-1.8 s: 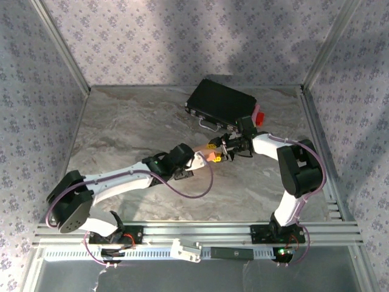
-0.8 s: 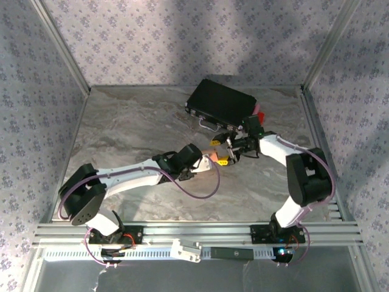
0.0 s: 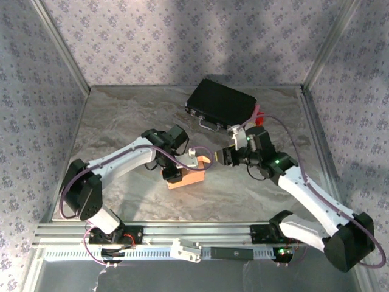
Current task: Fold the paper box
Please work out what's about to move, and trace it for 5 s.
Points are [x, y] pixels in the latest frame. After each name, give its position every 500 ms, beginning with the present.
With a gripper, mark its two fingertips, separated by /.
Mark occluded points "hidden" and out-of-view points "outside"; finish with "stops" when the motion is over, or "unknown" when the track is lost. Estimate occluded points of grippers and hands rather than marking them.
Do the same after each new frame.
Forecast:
robot's left gripper: [177, 172]/[178, 180] [177, 172]/[179, 179] [177, 172]/[179, 179] [177, 172]/[179, 179] [176, 171]/[178, 179] [176, 170]/[178, 178] [175, 169]/[177, 177] [175, 163]/[179, 174] [175, 161]/[180, 171] [174, 165]/[178, 174] [174, 166]/[178, 175]
robot's right gripper: [217, 153]/[225, 150] [207, 163]/[214, 158] [205, 161]/[210, 157] [205, 160]/[205, 159] [204, 160]/[204, 160] [203, 160]/[204, 160] [202, 162]/[203, 162] [201, 164]/[202, 164] stops

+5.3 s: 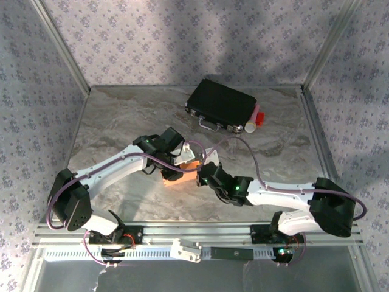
robot's left gripper: [174, 166]/[178, 175] [169, 159]/[176, 168] [151, 172]/[160, 176] [156, 169]/[161, 171] [161, 170]/[161, 170] [162, 169]/[163, 169] [164, 167]/[167, 167] [163, 168]/[169, 167] [163, 170]/[168, 170] [158, 173]/[166, 172] [162, 172]/[167, 172]

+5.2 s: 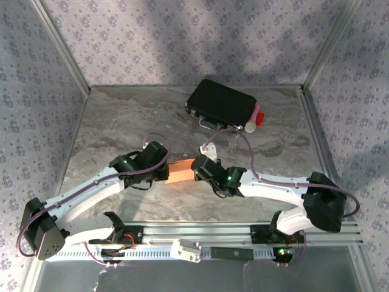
robot's right gripper: [201, 163]/[201, 163] [201, 163]/[201, 163] [201, 162]/[202, 161] [202, 160]/[202, 160] [201, 160]/[201, 160] [201, 160]/[202, 159] [200, 159]/[200, 159] [198, 160]/[199, 160] [197, 162]/[200, 161] [197, 161]/[210, 162] [193, 159]/[203, 172]

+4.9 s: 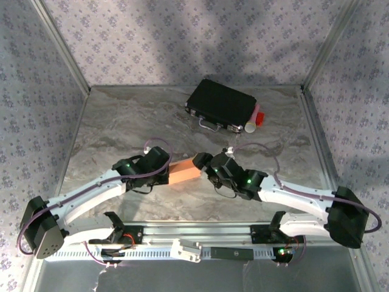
orange paper box: [184, 170] [183, 170] [183, 170] [182, 169] [182, 168] [184, 167] [185, 167] [192, 168] stops
robot's left gripper: [164, 176]/[164, 176] [164, 176]/[164, 176] [158, 172]/[167, 171] [156, 173]/[164, 171] [159, 174]/[165, 173] [160, 176]/[164, 174] [158, 173]/[163, 172] [160, 172]/[165, 171] [159, 172]/[166, 170] [128, 150]/[148, 141] [105, 158]/[128, 155]
robot's right gripper: [196, 160]/[208, 173] [192, 157]/[199, 170] [194, 158]/[197, 167] [194, 159]/[197, 167] [194, 159]/[197, 167] [198, 159]/[200, 164] [200, 159]/[201, 163] [216, 167]/[218, 172] [219, 163]/[227, 173] [262, 142]/[282, 155] [268, 151]/[291, 157]

